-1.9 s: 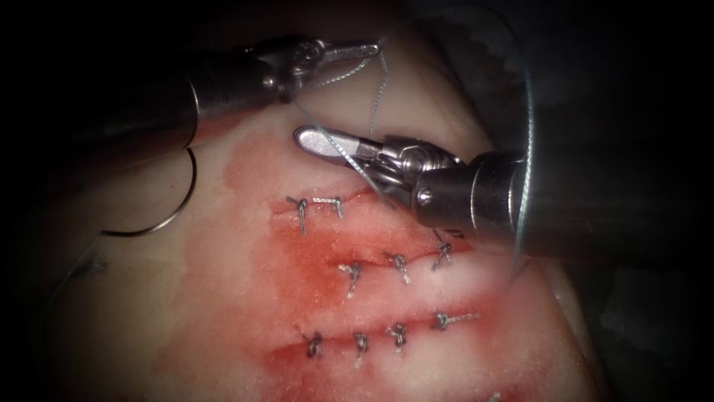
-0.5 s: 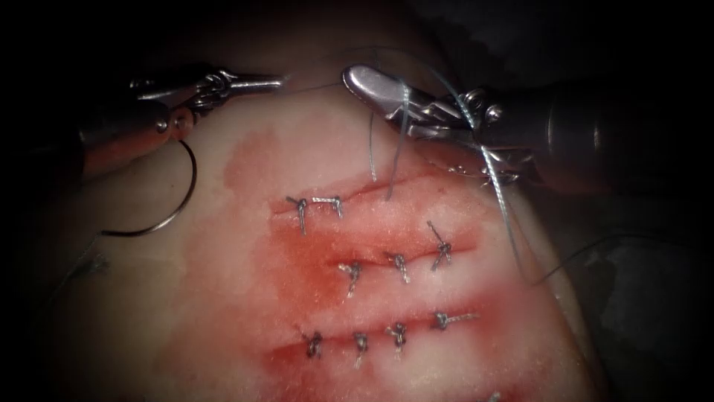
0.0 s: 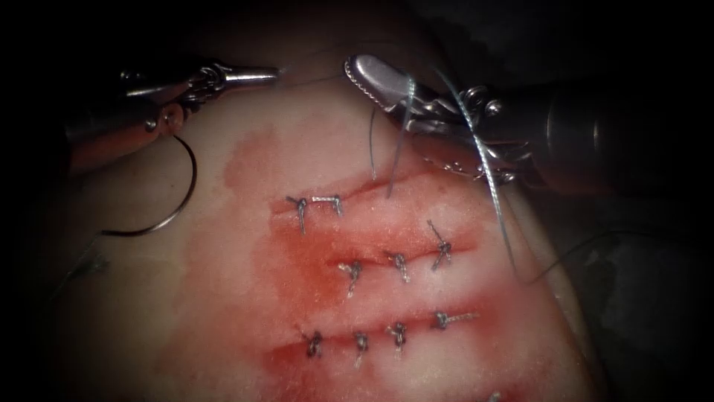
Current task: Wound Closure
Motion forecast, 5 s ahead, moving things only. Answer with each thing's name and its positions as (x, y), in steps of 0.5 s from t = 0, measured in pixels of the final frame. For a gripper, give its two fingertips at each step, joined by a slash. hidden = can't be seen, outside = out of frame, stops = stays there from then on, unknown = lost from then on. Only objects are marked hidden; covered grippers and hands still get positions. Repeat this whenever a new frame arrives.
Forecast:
braided suture thread: (435, 151) (415, 156) (411, 151) (413, 158) (415, 166) (431, 168) (446, 165) (444, 159) (441, 169) (439, 179) (437, 175)
left gripper: (279, 71)/(279, 78) (288, 84)/(287, 92) (299, 74)/(298, 82) (314, 115)/(312, 124) (329, 156)/(326, 166) (384, 116)/(381, 125) (420, 66)/(418, 73) (371, 65)/(370, 73) (351, 91)/(350, 100) (321, 109)/(320, 117) (318, 102)/(317, 110)
right gripper: (353, 58)/(346, 64) (355, 44)/(353, 48) (341, 85)/(340, 88) (338, 85)/(337, 89) (335, 86)/(333, 89) (313, 116)/(322, 100) (292, 145)/(310, 114) (293, 138)/(300, 123) (299, 121)/(307, 109) (324, 101)/(335, 88) (336, 99)/(341, 92)

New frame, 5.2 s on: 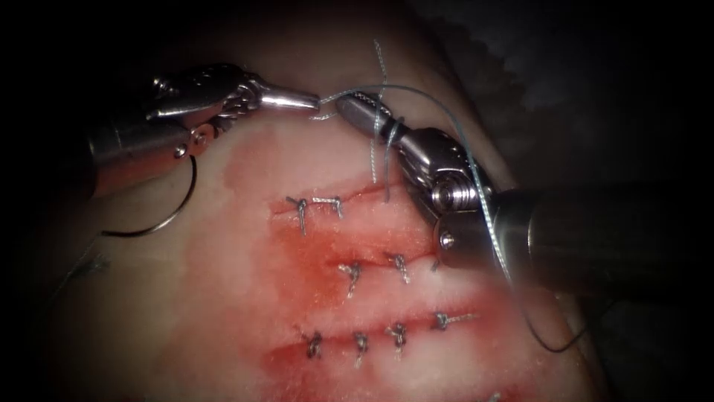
braided suture thread: (437, 173) (444, 184) (440, 180) (437, 175) (433, 178) (435, 184) (436, 184) (443, 184) (449, 184) (460, 193) (463, 191)
left gripper: (320, 100)/(319, 108) (329, 133)/(327, 142) (341, 108)/(339, 117) (352, 84)/(351, 93) (351, 94)/(350, 103) (329, 113)/(328, 121) (321, 116)/(320, 124) (327, 125)/(326, 133) (333, 134)/(331, 143) (355, 154)/(353, 163) (360, 150)/(357, 160)
right gripper: (336, 100)/(340, 95) (344, 97)/(349, 92) (322, 114)/(326, 108) (300, 132)/(304, 125) (298, 128)/(303, 118) (324, 105)/(338, 83) (340, 99)/(359, 85) (342, 101)/(355, 91) (344, 103)/(350, 97) (337, 106)/(357, 98) (344, 111)/(373, 102)

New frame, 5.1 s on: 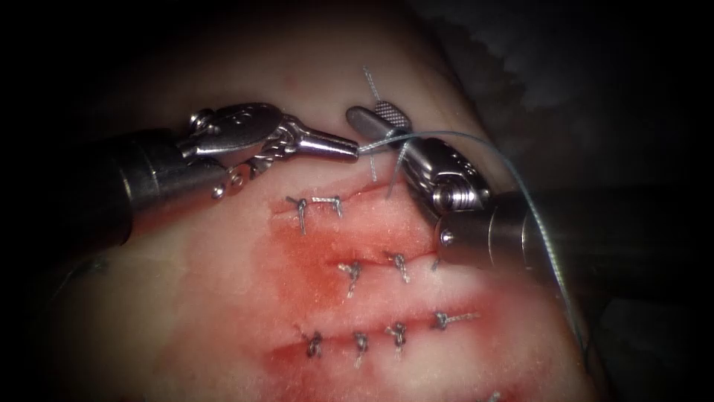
braided suture thread: (463, 190) (466, 188) (466, 184) (466, 185) (463, 194) (463, 184) (452, 179) (413, 145) (388, 156) (379, 168) (377, 170)
left gripper: (359, 147)/(357, 157) (361, 142)/(359, 152) (362, 139)/(360, 148) (362, 141)/(359, 151) (362, 165)/(360, 175) (361, 165)/(359, 175) (344, 117)/(341, 125) (310, 0)/(309, 6) outside outside outside
right gripper: (347, 113)/(376, 103) (369, 94)/(392, 87) (374, 80)/(399, 75) (378, 82)/(401, 77) (359, 121)/(384, 112) (337, 113)/(370, 98) (351, 121)/(357, 115) (396, 170)/(402, 162) (380, 217)/(387, 208) (374, 234)/(378, 227) (371, 242)/(376, 234)

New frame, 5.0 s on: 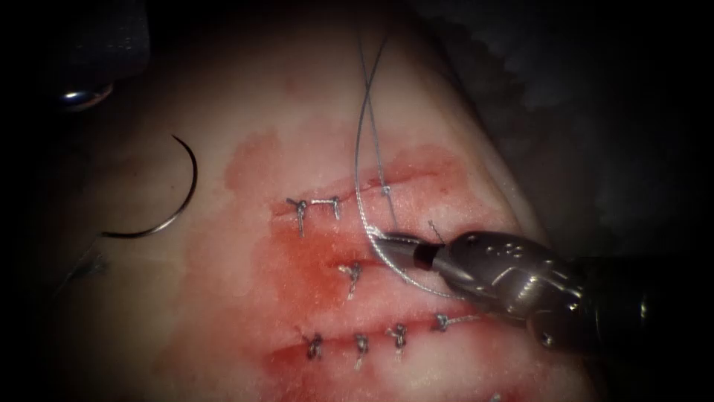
braided suture thread: (377, 170) (372, 173) (367, 176) (372, 163) (385, 137) (379, 137) (380, 133) (388, 125) (387, 127) (381, 135) (378, 115)
left gripper: outside outside outside outside outside outside outside outside outside (273, 151)/(272, 156) (258, 99)/(258, 104)
right gripper: (371, 242)/(376, 234) (371, 253)/(376, 246) (370, 265)/(375, 256) (397, 251)/(410, 224) (466, 202)/(486, 154) (568, 150)/(580, 116) (474, 138)/(481, 123) (282, 135)/(286, 128) (242, 107)/(246, 102) (273, 76)/(276, 70) (297, 84)/(304, 71)

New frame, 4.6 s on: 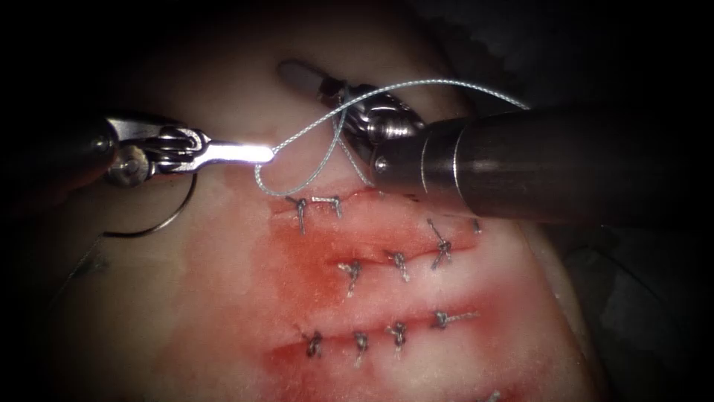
braided suture thread: (379, 136) (377, 109) (393, 112) (405, 122) (409, 121) (414, 130) (414, 139) (418, 144) (422, 152) (425, 154) (429, 150)
left gripper: (273, 151)/(272, 156) (254, 86)/(254, 90) (288, 95)/(288, 98) (320, 114)/(320, 118) (335, 99)/(335, 103) (366, 101)/(366, 107) (371, 95)/(371, 103) (368, 91)/(368, 99) (361, 85)/(361, 93) (361, 81)/(361, 88) (368, 79)/(368, 87)
right gripper: (279, 69)/(282, 64) (301, 87)/(309, 73) (305, 92)/(311, 78) (295, 76)/(303, 62) (286, 92)/(290, 77) (288, 156)/(287, 146) (318, 203)/(314, 194) (371, 208)/(365, 199) (397, 224)/(393, 210) (408, 235)/(406, 217) (430, 226)/(427, 208)

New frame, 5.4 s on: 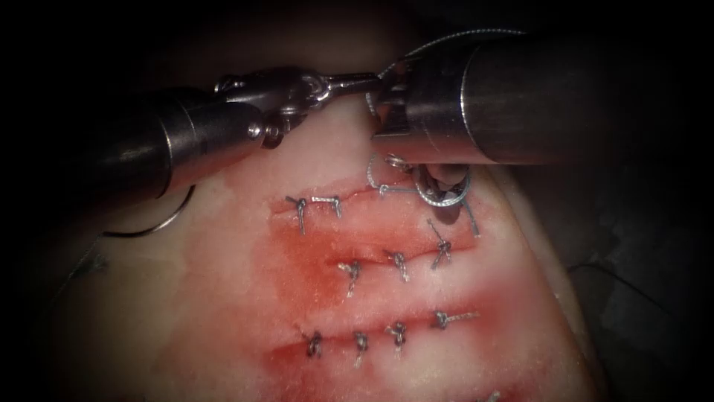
braided suture thread: (433, 145) (410, 150) (397, 180) (408, 196) (389, 177) (367, 147) (359, 137) (363, 143) (355, 136) (353, 138) (351, 150)
left gripper: (378, 77)/(378, 86) (345, 131)/(344, 141) (320, 233)/(319, 244) (326, 282)/(324, 293) (286, 257)/(285, 267) (237, 208)/(236, 218) (231, 161)/(231, 171) (259, 125)/(259, 135) (255, 132)/(255, 142) (254, 140)/(254, 148) (254, 139)/(254, 148)
right gripper: (448, 222)/(446, 210) (419, 182)/(418, 179) (393, 169)/(396, 174) (408, 174)/(411, 179) (397, 155)/(399, 159) (395, 145)/(398, 150) (384, 167)/(388, 170) (365, 207)/(369, 209) (387, 174)/(392, 175) (387, 171)/(392, 172) (380, 190)/(385, 191)

